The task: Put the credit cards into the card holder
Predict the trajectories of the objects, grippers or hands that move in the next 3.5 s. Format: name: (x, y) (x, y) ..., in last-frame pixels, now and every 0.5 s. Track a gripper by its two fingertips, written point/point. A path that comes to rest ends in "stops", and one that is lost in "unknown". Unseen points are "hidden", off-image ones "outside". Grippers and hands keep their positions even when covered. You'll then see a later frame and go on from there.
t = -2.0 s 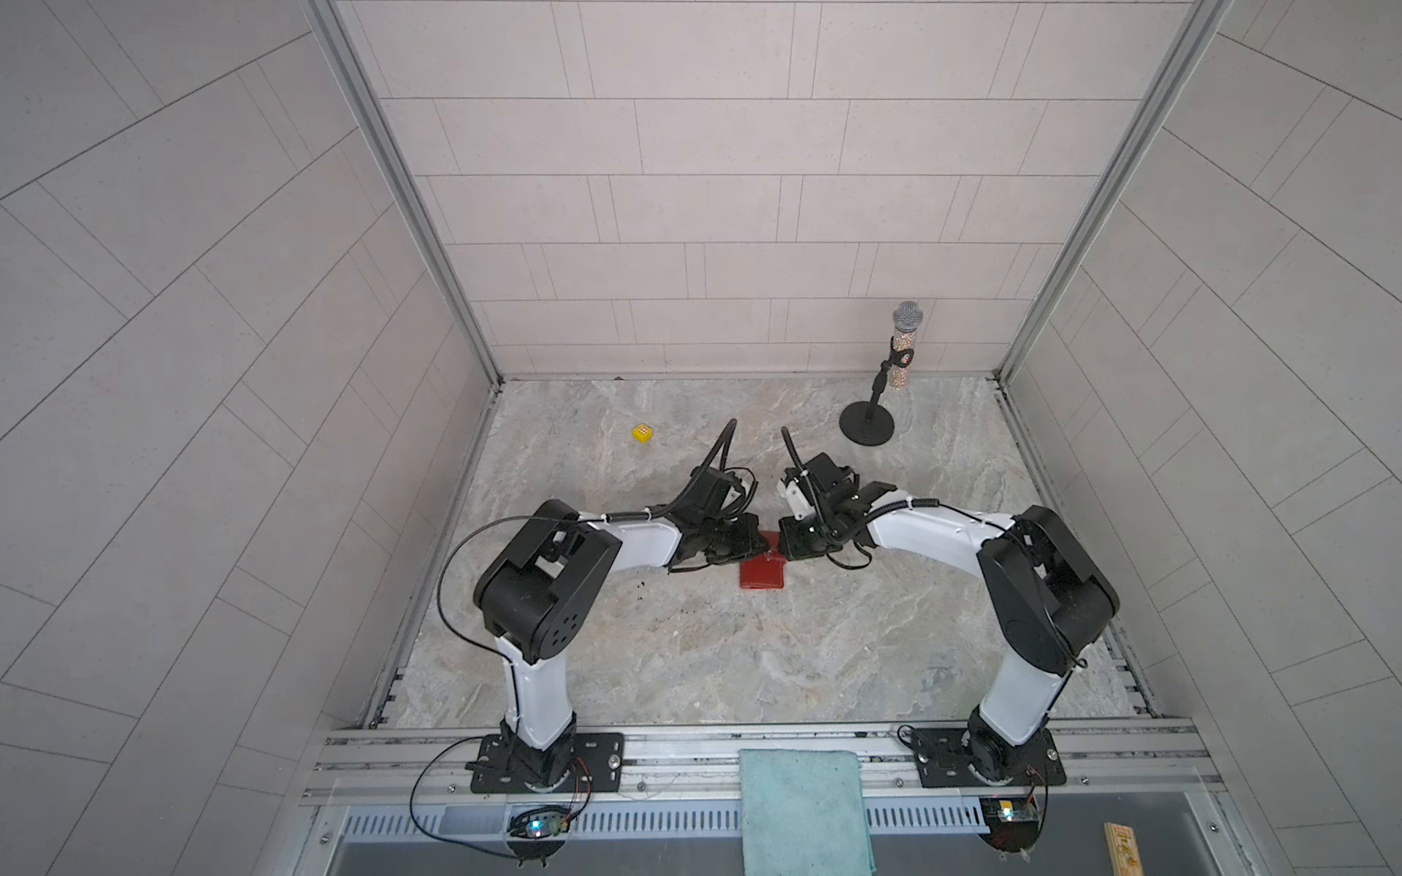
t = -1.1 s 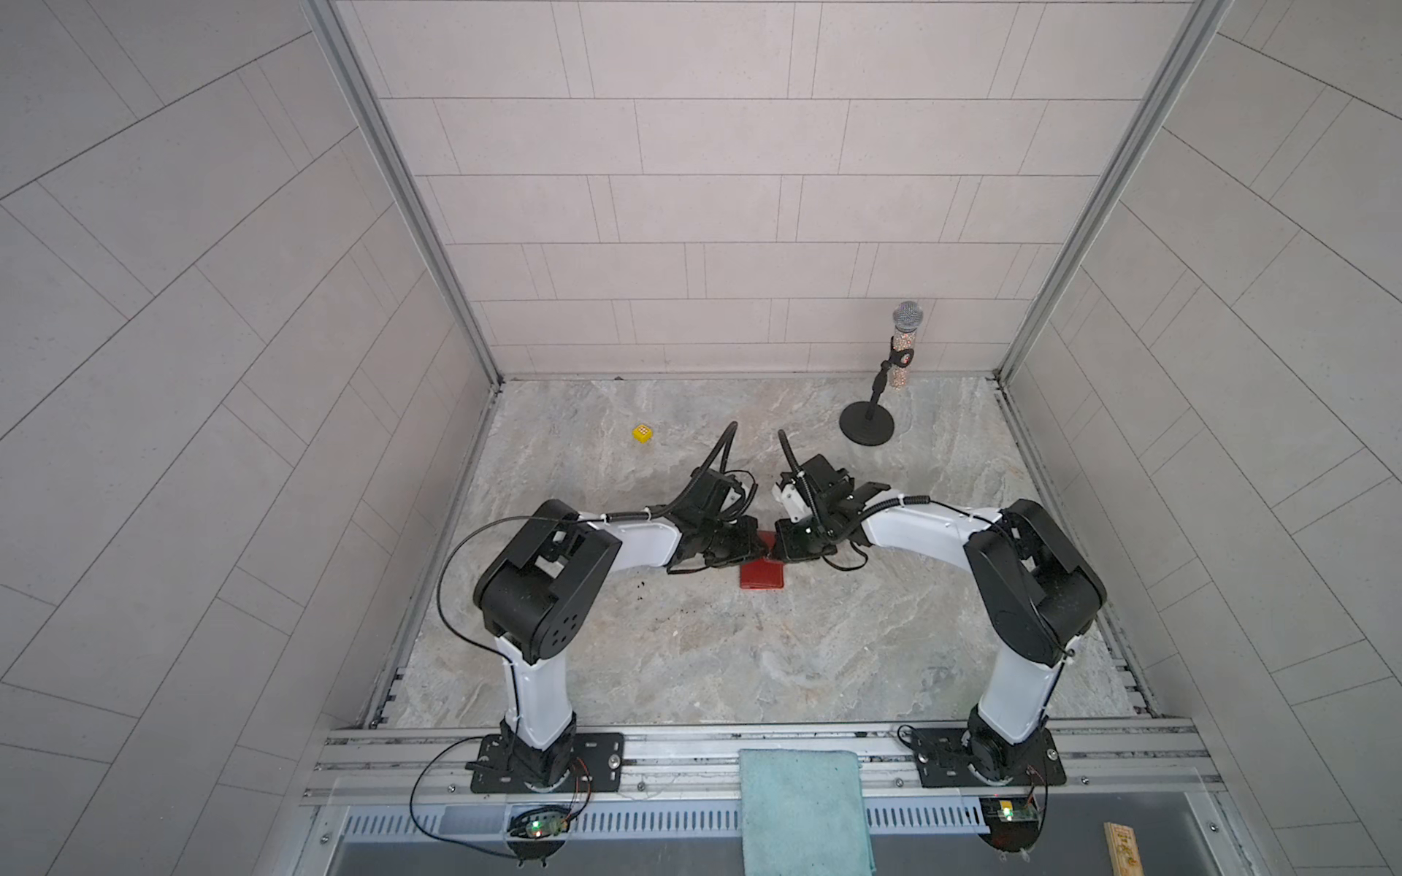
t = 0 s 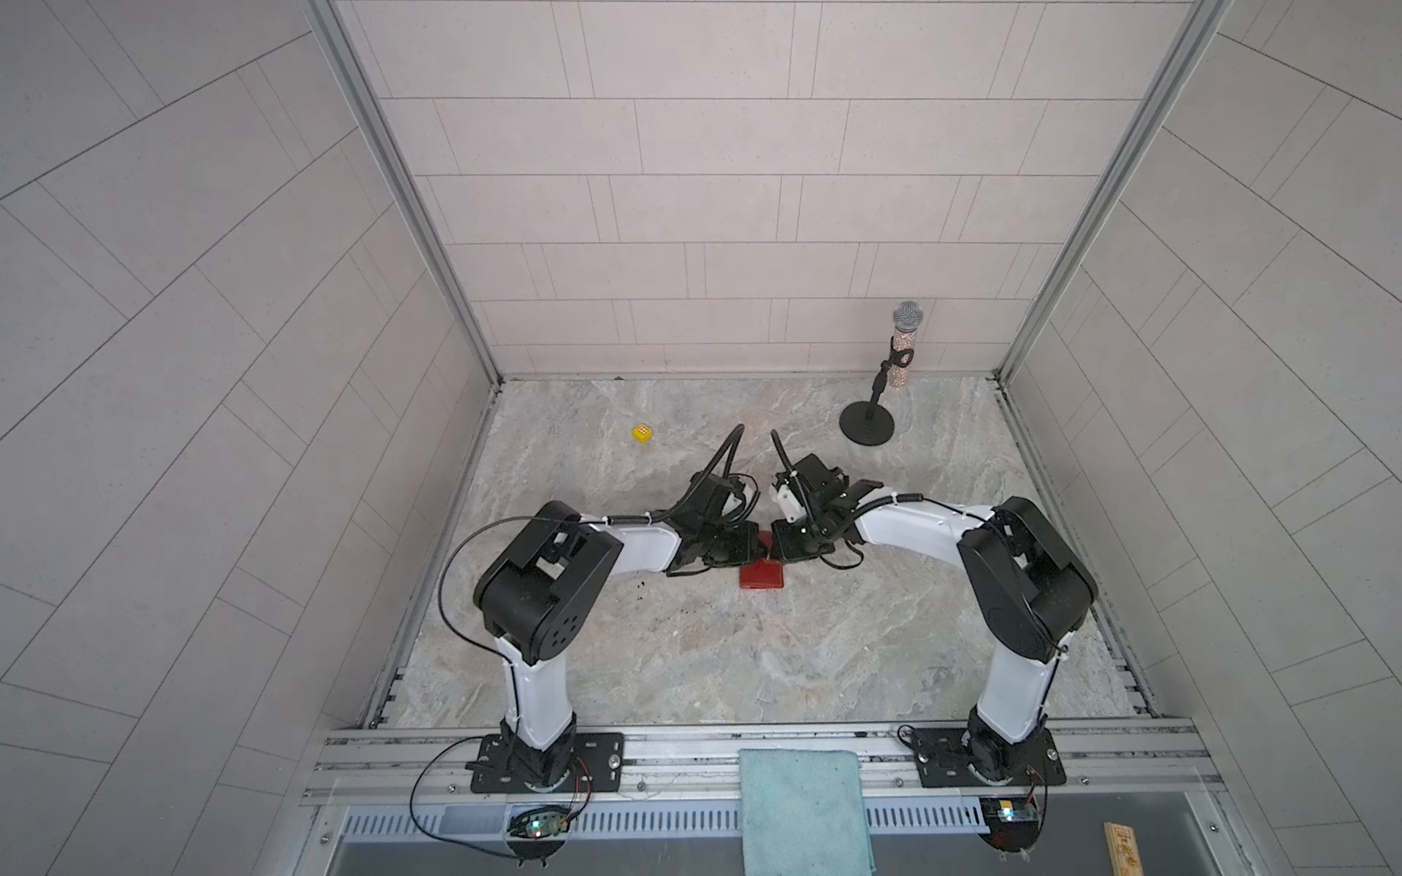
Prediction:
left gripper: (762, 558)/(762, 552) (760, 561)/(760, 554) (756, 559)/(757, 550) (684, 544)/(690, 536) (565, 522)/(584, 522) (517, 527)/(555, 524) (518, 520)/(601, 508) (524, 510)/(609, 495)
right gripper: (771, 558)/(771, 550) (771, 558)/(771, 550) (787, 559)/(787, 550) (848, 542)/(848, 532) (925, 522)/(942, 520) (944, 521)/(978, 523) (937, 507)/(997, 518) (919, 497)/(984, 512)

